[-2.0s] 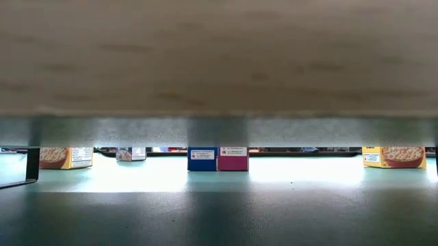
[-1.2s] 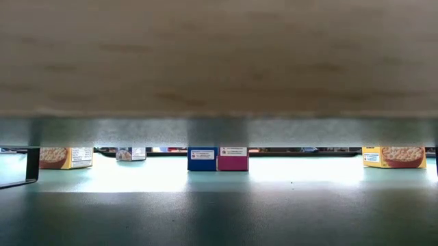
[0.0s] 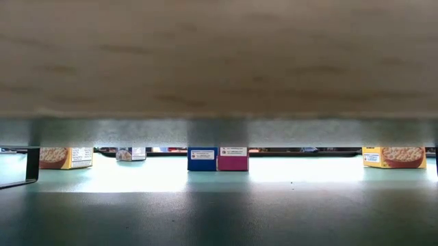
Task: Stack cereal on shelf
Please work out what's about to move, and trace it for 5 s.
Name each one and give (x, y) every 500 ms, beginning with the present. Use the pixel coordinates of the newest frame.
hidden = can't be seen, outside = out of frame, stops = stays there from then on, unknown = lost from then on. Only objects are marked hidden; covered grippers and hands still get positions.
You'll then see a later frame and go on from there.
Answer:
yellow cereal box: (393, 149) (393, 149) (388, 144) (385, 141) hidden hidden hidden hidden hidden hidden hidden

